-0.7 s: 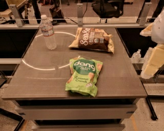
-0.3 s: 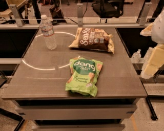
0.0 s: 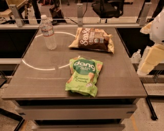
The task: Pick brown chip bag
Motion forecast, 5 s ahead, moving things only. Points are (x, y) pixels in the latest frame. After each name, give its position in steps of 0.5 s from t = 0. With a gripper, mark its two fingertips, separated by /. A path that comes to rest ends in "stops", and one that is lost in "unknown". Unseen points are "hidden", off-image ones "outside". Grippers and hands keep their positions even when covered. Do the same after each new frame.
robot gripper with yellow fingers: (141, 74)/(139, 70) (135, 68)/(134, 63) (131, 63)/(132, 59) (129, 59)/(130, 56) (125, 55)/(127, 51) (115, 51)/(117, 48) (109, 49)/(111, 47) (104, 48)/(106, 46) (101, 48)/(103, 46) (98, 48)/(100, 45) (94, 48)/(96, 45)

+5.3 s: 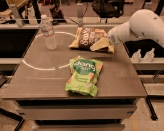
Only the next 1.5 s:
brown chip bag: (92, 40) (91, 40) (88, 39) (89, 38)
robot gripper with yellow fingers: (91, 49)/(94, 45) (93, 47)/(94, 43) (95, 45)/(95, 42) (96, 43)/(97, 40)

